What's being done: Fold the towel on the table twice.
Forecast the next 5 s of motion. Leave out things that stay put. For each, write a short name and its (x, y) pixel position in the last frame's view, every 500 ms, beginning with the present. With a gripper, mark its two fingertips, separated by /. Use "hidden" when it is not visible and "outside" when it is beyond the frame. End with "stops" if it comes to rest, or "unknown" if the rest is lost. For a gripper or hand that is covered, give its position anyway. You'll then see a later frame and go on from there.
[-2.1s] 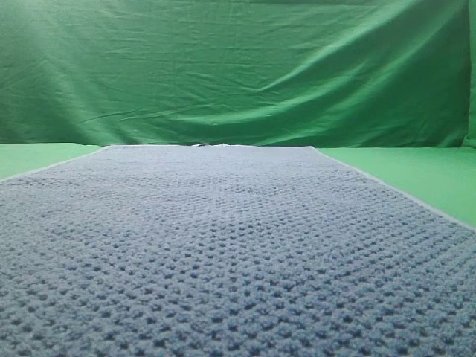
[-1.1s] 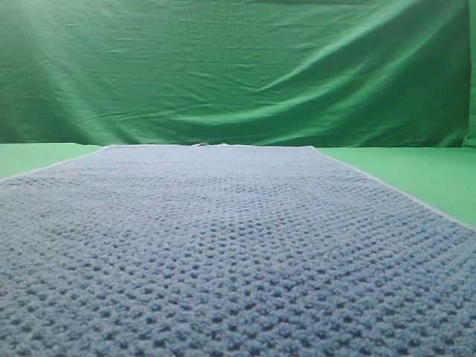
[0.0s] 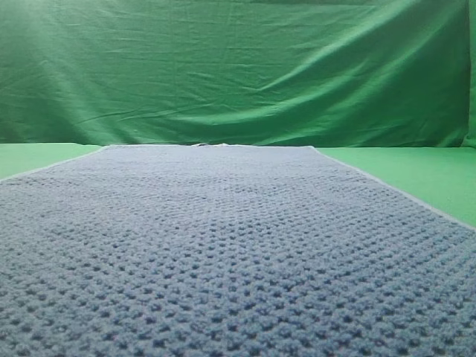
left gripper: outside outside outside outside outside (10, 149)/(22, 147) (16, 150)/(35, 149) (7, 149)/(56, 149) (0, 153)/(64, 154) (6, 174)/(59, 175) (32, 162)/(51, 163)
right gripper: outside outside outside outside (403, 76)/(415, 80) (372, 125)/(382, 127) (344, 153)/(380, 153) (325, 163)/(388, 163) (320, 173)/(388, 176) (324, 174)/(381, 176) (339, 162)/(360, 163)

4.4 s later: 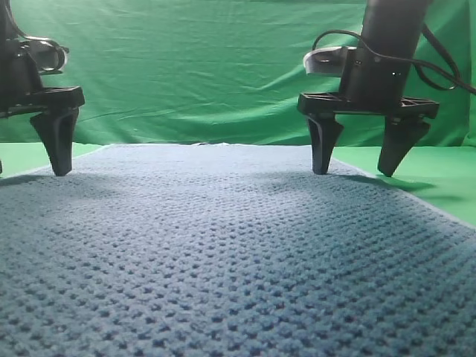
blue knitted towel: (232, 247) (232, 246) (230, 220) (229, 171) (228, 91) (227, 78) (222, 77) (228, 80) (234, 85) (237, 94) (238, 131)
left gripper: (0, 173)/(62, 175) (28, 173)/(47, 174) (50, 119)/(64, 121) (63, 89)/(73, 91) outside outside outside outside outside outside outside
right gripper: (320, 174)/(386, 176) (340, 173)/(362, 174) (335, 117)/(348, 117) (332, 86)/(341, 85) outside outside outside outside outside outside outside

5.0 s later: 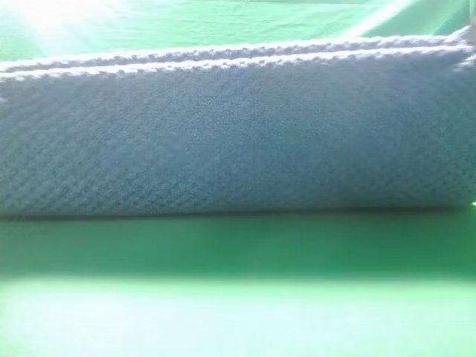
blue knitted towel: (238, 129) (234, 143) (231, 156) (231, 165) (226, 171) stops
left gripper: outside outside (77, 115)/(87, 115) (68, 140)/(95, 136) (39, 138)/(113, 120) outside outside outside outside outside outside
right gripper: outside outside (374, 107)/(383, 107) (359, 117)/(383, 117) (345, 110)/(414, 111) outside outside outside outside outside outside

